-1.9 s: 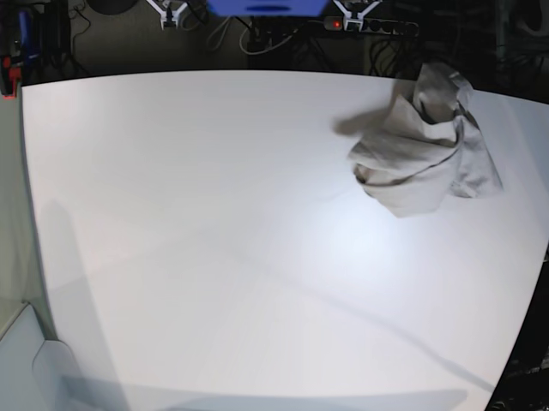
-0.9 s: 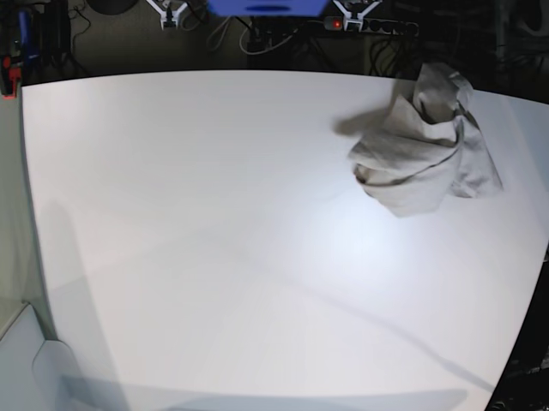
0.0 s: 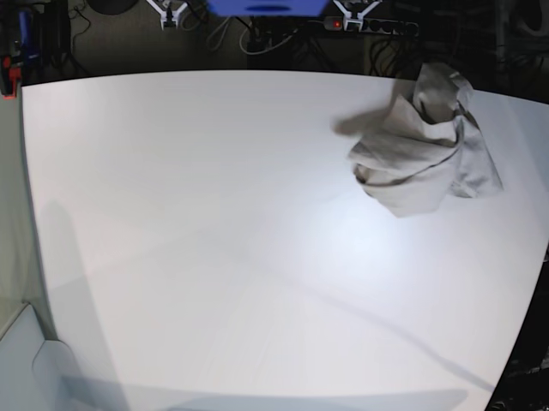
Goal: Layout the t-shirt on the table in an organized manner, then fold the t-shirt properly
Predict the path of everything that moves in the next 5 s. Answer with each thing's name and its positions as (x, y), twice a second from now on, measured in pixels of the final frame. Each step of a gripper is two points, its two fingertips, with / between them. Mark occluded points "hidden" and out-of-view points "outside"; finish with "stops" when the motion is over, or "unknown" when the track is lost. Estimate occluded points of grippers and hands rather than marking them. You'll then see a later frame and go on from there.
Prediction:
grey t-shirt: (426, 150) (426, 150) (426, 150) (426, 150) (426, 150) (426, 150) (426, 150) (426, 150) (426, 150) (426, 151) (437, 204)
robot's left gripper: outside outside outside outside (401, 29)/(401, 29) (427, 65)/(392, 62) (490, 91)/(460, 98) (489, 110)/(460, 120) (462, 128)/(431, 132) (441, 135)/(437, 136) (432, 200)/(430, 200)
robot's right gripper: outside outside outside outside (143, 24)/(142, 24) (145, 35)/(143, 36) (144, 54)/(143, 55) (144, 60)/(143, 60) (154, 59)/(152, 59) (153, 59)/(152, 59) (152, 70)/(150, 70)

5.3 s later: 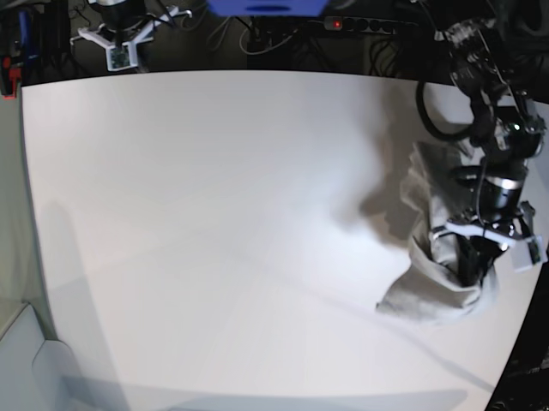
grey t-shirt: (444, 243) (389, 253) (288, 218) (296, 211) stops
robot's left gripper: (465, 279)/(462, 279) (355, 284)/(352, 283) (324, 262)/(321, 261) (363, 219)/(313, 195) (443, 171)/(393, 163) (488, 135)/(439, 134) (495, 127)/(447, 128) (495, 129)/(447, 129) (496, 132)/(448, 133) stops
robot's right gripper: (147, 70)/(145, 71) (139, 91)/(138, 92) (141, 95)/(140, 96) (140, 105)/(139, 105) (163, 168)/(152, 169) (231, 214)/(199, 223) (237, 206)/(207, 214) (227, 215)/(214, 218) (216, 250)/(216, 251) (216, 220)/(195, 222) (245, 208)/(211, 213)

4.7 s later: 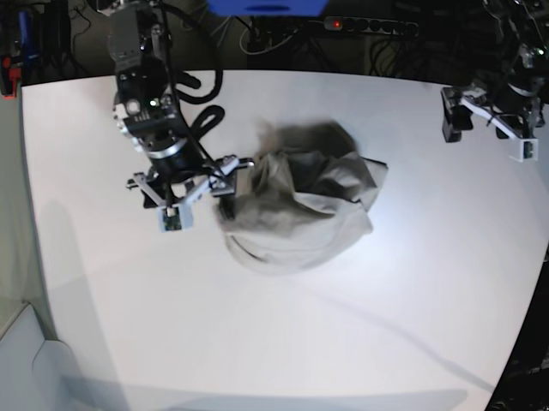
grey t-shirt: (298, 210) (298, 210) (298, 210) (294, 210) (265, 257) (179, 301) (127, 330) (202, 291) (221, 254) (226, 244) (226, 244)
robot's left gripper: (496, 136)/(448, 137) (496, 136)/(448, 137) (493, 133)/(445, 135) (489, 132)/(441, 134) (489, 117)/(440, 118) (502, 107)/(454, 110) (502, 118)/(455, 122) (502, 117)/(455, 121) (496, 119)/(449, 125) (490, 126)/(444, 132) (469, 206)/(425, 214)
robot's right gripper: (229, 218)/(194, 222) (244, 207)/(210, 211) (242, 213)/(214, 216) (226, 265)/(224, 265) (215, 402)/(213, 403) outside outside (310, 304)/(307, 305) (368, 170)/(366, 171) (374, 153)/(353, 163) (272, 193)/(249, 199)

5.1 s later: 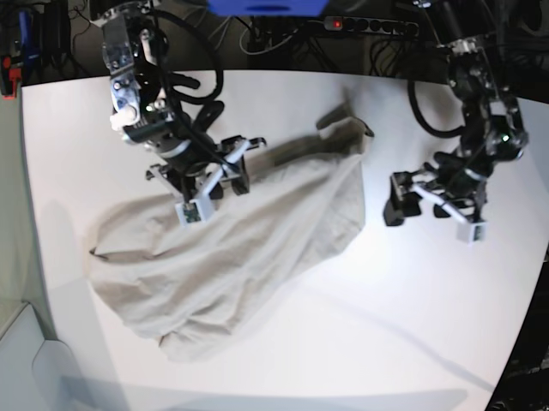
grey t-shirt: (226, 244) (226, 244) (226, 244) (226, 244) (226, 244) (226, 244) (226, 244) (226, 244) (226, 244) (227, 243) (262, 228)
robot's left gripper: (435, 216)/(390, 220) (389, 225)/(344, 231) (372, 229)/(327, 228) (372, 225)/(327, 224) (371, 224)/(327, 219) (376, 225)/(331, 220) (374, 226)/(329, 218) (368, 223)/(348, 220) (355, 221)/(351, 220) (351, 221)/(348, 221) (401, 208)/(400, 208)
robot's right gripper: (249, 191)/(227, 196) (215, 193)/(193, 196) (215, 194)/(194, 196) (215, 194)/(194, 196) (216, 194)/(194, 197) (216, 196)/(194, 199) (217, 196)/(195, 198) stops

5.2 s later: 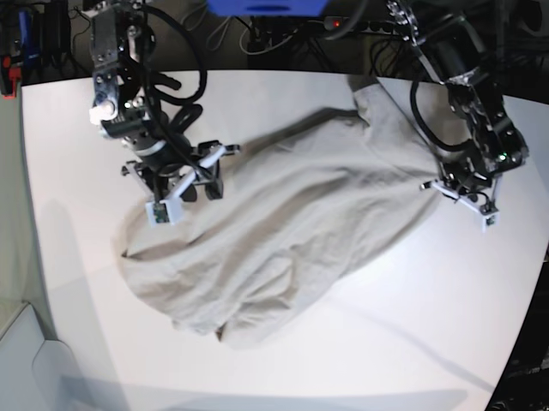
grey t-shirt: (286, 218) (314, 214) (317, 210) (319, 207) (320, 204) (319, 204) (321, 203) (325, 195) (327, 185) stops
robot's left gripper: (443, 192)/(442, 193) (484, 201)/(483, 201) (487, 191)/(486, 191) (489, 171)/(488, 171) (486, 169)/(485, 169) (485, 165)/(484, 165) (485, 167)/(484, 167) (495, 187)/(494, 187) stops
robot's right gripper: (221, 195)/(199, 198) (219, 198)/(197, 201) (201, 262)/(163, 263) (208, 305)/(175, 309) (240, 301)/(207, 307) (224, 288)/(214, 289) (204, 318)/(201, 319) (261, 181)/(258, 183) (292, 132)/(275, 148) (226, 183)/(204, 198) (189, 235)/(166, 245)

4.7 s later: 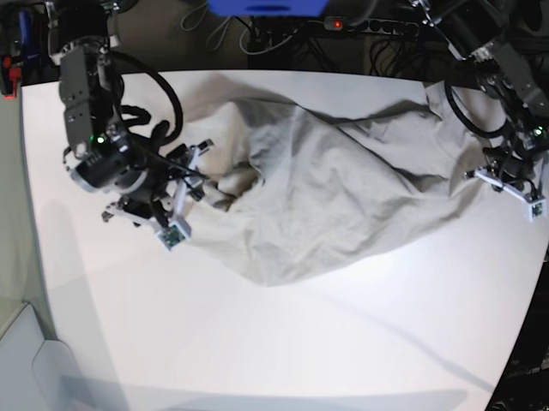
grey t-shirt: (326, 184) (326, 184) (326, 184) (326, 184) (326, 184) (321, 208) (326, 219) (339, 212) (341, 210) (349, 209) (360, 206)
robot's left gripper: (495, 186)/(494, 186) (494, 187)/(493, 187) (491, 185)/(490, 185) (492, 191)/(491, 191) (492, 191)/(491, 191) (492, 184)/(491, 184) (512, 172)/(511, 172) (504, 166)/(503, 167) (504, 169)/(504, 169) (510, 186)/(509, 186) (547, 181)/(546, 182)
robot's right gripper: (201, 194)/(178, 208) (200, 250)/(178, 257) (192, 246)/(172, 249) (197, 230)/(177, 234) (201, 234)/(200, 234) (193, 345)/(191, 345) outside (310, 358)/(295, 364) (280, 322)/(259, 334) (232, 285)/(210, 292) (167, 236)/(146, 241)

